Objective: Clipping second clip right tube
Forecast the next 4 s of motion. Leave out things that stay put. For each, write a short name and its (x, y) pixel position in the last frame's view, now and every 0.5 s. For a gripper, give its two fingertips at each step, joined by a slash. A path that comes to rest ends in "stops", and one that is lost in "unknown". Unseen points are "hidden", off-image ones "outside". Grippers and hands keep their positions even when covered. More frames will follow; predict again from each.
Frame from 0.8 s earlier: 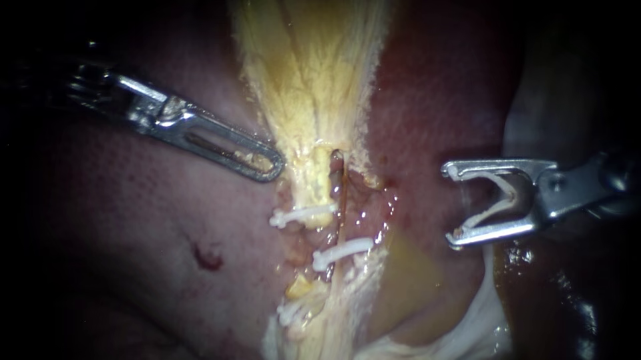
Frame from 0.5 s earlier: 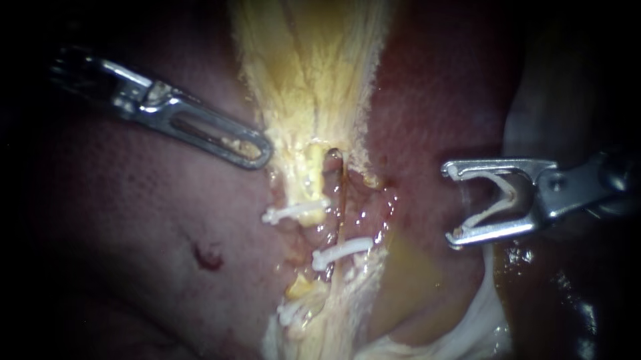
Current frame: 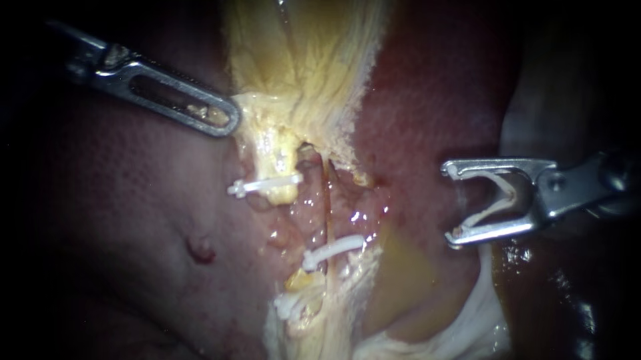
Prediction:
white surgical clip: (485, 200) (446, 210) (406, 220) (368, 230) (346, 240) (339, 253) (338, 259) (338, 263) (338, 268)
right gripper: (444, 168)/(448, 241) (409, 178)/(410, 245) (374, 194)/(373, 253) (342, 209)/(338, 261) (321, 218)/(315, 270) (308, 231)/(310, 282) (304, 242)/(308, 287) (303, 251)/(307, 289) (302, 261)/(306, 292)

